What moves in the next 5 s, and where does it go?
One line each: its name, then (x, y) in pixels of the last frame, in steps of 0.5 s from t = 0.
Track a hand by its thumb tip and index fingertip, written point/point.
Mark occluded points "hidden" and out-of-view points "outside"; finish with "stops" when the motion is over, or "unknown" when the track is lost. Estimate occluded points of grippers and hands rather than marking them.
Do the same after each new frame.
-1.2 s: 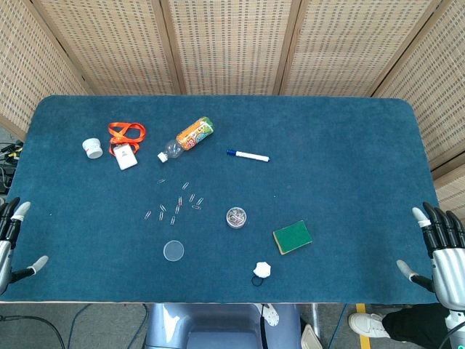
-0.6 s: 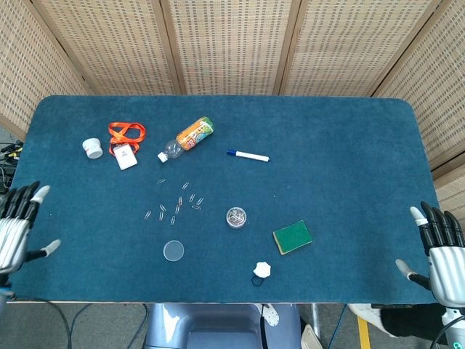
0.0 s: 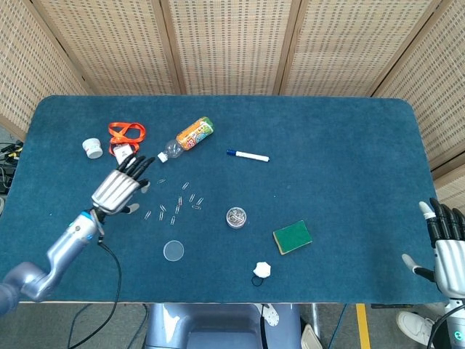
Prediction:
silver paper clip: (163, 208) (163, 208) (163, 208) (163, 208) (163, 208) hidden hidden hidden hidden hidden (236, 216)
left robot hand: (138, 206)/(148, 185) (160, 207)/(170, 193) (164, 206)/(171, 195) (165, 206)/(172, 195) (166, 207)/(173, 197) (166, 200)/(171, 193) (174, 193)/(176, 189) (207, 197)/(209, 192) (234, 207)/(236, 202) (232, 214)/(244, 196) (225, 224)/(251, 187)
right robot hand: (403, 255)/(421, 203) (405, 255)/(422, 203) (405, 255)/(423, 203) (405, 255)/(423, 203) (407, 254)/(426, 202) (408, 255)/(426, 202) (408, 255)/(428, 203) (412, 254)/(434, 202) (416, 252)/(440, 199) stops

